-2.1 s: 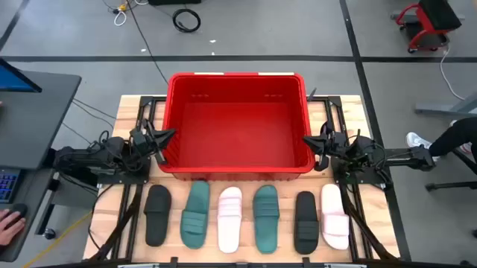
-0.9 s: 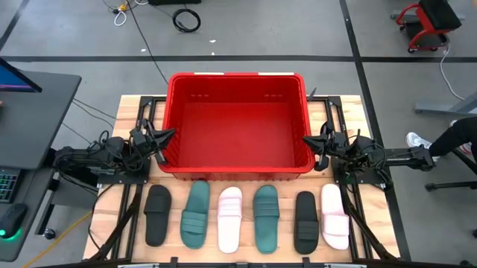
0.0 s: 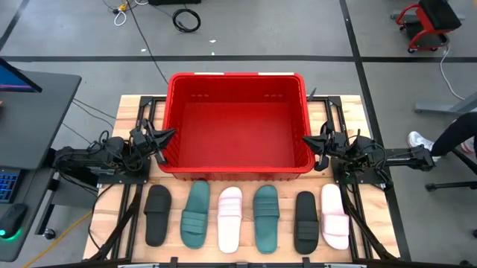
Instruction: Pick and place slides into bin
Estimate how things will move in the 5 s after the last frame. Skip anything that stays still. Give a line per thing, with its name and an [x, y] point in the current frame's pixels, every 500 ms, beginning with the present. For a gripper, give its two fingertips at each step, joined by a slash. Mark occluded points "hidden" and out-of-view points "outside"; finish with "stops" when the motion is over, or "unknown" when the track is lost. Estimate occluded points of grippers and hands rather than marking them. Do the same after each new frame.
pink slide sandal: [335, 217] [335, 217] [335, 217] [335, 217] [335, 217] [335, 217] [335, 217] [335, 217] [335, 217] [334, 218] [343, 229]
robot's right gripper: [302, 137]/[302, 137] [302, 137]/[302, 137] [302, 137]/[302, 137] [313, 127]/[313, 127] [315, 155]/[315, 154] [326, 194]/[326, 193] [340, 213]/[340, 207] [335, 219]/[336, 206] [337, 225]/[336, 214] [340, 229]/[338, 225] [352, 239]/[351, 239]

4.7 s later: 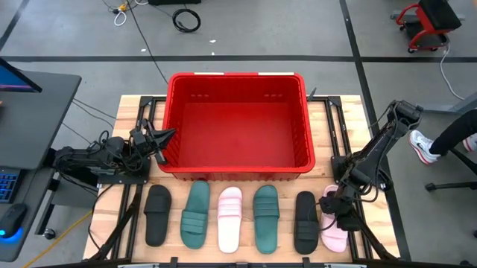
pink slide sandal: [334, 219] [350, 237] [308, 185] [279, 134] [276, 128] [279, 133] stops
robot's left gripper: [175, 130]/[175, 131] [175, 130]/[175, 131] [175, 130]/[175, 131] [175, 130]/[175, 131] [175, 130]/[175, 131] [175, 130]/[175, 131] [175, 130]/[175, 131] [175, 130]/[175, 131] [175, 130]/[175, 131] [174, 129]/[175, 131] [168, 146]/[168, 146]
robot's right gripper: [339, 229]/[339, 228] [357, 246]/[357, 246] [313, 194]/[313, 194] [277, 137]/[277, 137] [270, 134]/[270, 134] [286, 138]/[286, 138] [284, 137]/[283, 136] [283, 129]/[281, 121] [259, 152]/[256, 138] [248, 201]/[244, 186] [243, 218]/[240, 203]

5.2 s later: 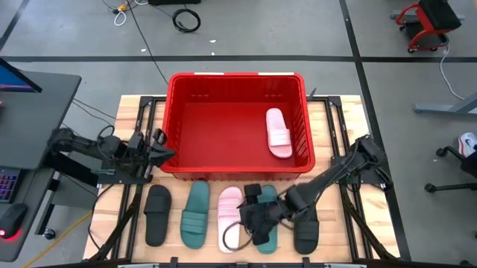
pink slide sandal: [230, 220] [230, 220] [231, 218] [236, 201] [243, 168] [248, 135] [249, 105] [263, 106] [269, 110] [270, 118] [264, 116]
robot's left gripper: [176, 154]/[176, 154] [186, 165]/[186, 166] [187, 164]/[187, 165] [188, 160]/[187, 163] [189, 153]/[187, 160] [197, 142]/[194, 153] [209, 114]/[208, 120] [225, 87]/[223, 95] [227, 87]/[223, 99] [236, 101]/[232, 112] [235, 107]/[234, 110]
robot's right gripper: [239, 223]/[237, 208] [235, 222]/[234, 209] [232, 208]/[230, 200] [229, 205]/[229, 205] [234, 170]/[235, 169] [251, 116]/[251, 115] [250, 86]/[250, 86] [261, 83]/[261, 83] [268, 99]/[267, 99] [262, 104]/[261, 104] [259, 103]/[259, 103]

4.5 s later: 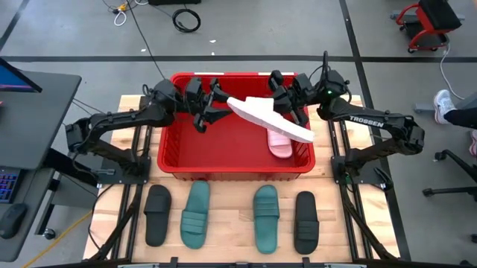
pink slide sandal: [270, 118] [264, 116] [257, 113] [257, 113] [259, 115] [262, 117] [262, 121] [268, 127] [275, 128] [275, 129] [270, 127]
robot's left gripper: [236, 101]/[232, 112] [235, 107]/[234, 110] [227, 107]/[226, 110] [220, 103]/[220, 106] [230, 108]/[230, 110] [245, 113]/[245, 115] [246, 114]/[246, 118] [230, 101]/[230, 113] [224, 109]/[224, 118] [224, 114]/[224, 122] [224, 114]/[224, 121]
robot's right gripper: [262, 104]/[261, 104] [259, 103]/[259, 103] [256, 99]/[253, 89] [268, 87]/[273, 73] [255, 106]/[258, 90] [248, 122]/[247, 107] [250, 117]/[250, 114] [259, 106]/[260, 105] [266, 109]/[267, 108] [267, 108]/[268, 108] [262, 105]/[263, 105]

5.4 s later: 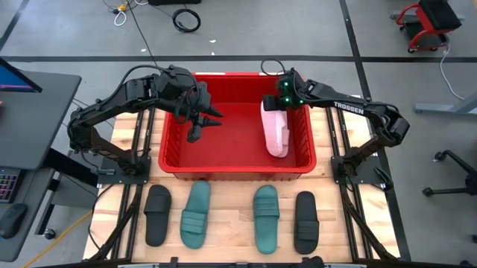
pink slide sandal: [277, 132] [283, 132] [289, 133] stops
pink slide sandal: [274, 127] [280, 127] [286, 128] [287, 129] [289, 129] [293, 128] stops
red plastic bin: [238, 126] [244, 126] stops
robot's left gripper: [222, 117]/[221, 124] [221, 117]/[221, 124] [221, 117]/[221, 124] [223, 116]/[222, 122] [223, 116]/[222, 122] [224, 115]/[223, 121] [223, 112]/[223, 118] [222, 106]/[222, 111] [218, 105]/[218, 107] [207, 118]/[207, 118] [203, 149]/[203, 149]
robot's right gripper: [269, 104]/[271, 104] [273, 105]/[278, 104] [279, 109]/[283, 105] [279, 113]/[286, 106] [285, 113]/[293, 101] [290, 116]/[297, 101] [289, 123]/[293, 107] [290, 126]/[293, 110] [272, 120]/[277, 102] [257, 163]/[259, 142] [262, 219]/[261, 195]

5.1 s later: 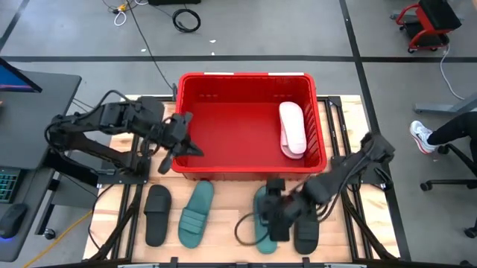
green slide sandal: [266, 219] [266, 219] [267, 221] [268, 224] [270, 228] [261, 175] [253, 122] [257, 127] [257, 133] stops
robot's left gripper: [203, 156]/[203, 156] [210, 178]/[210, 178] [211, 184]/[211, 185] [213, 180]/[212, 182] [213, 177]/[213, 178] [213, 161]/[213, 161] [209, 139]/[209, 140] [207, 132]/[207, 133] [212, 102]/[212, 103] [212, 105]/[213, 107] [210, 120]/[210, 122]
robot's right gripper: [262, 226]/[262, 202] [262, 231]/[262, 209] [268, 214]/[268, 200] [268, 207]/[268, 206] [265, 205]/[265, 204] [263, 126]/[263, 126] [256, 108]/[256, 107] [258, 114]/[258, 113] [257, 122]/[257, 120] [255, 125]/[255, 120] [247, 124]/[249, 112]

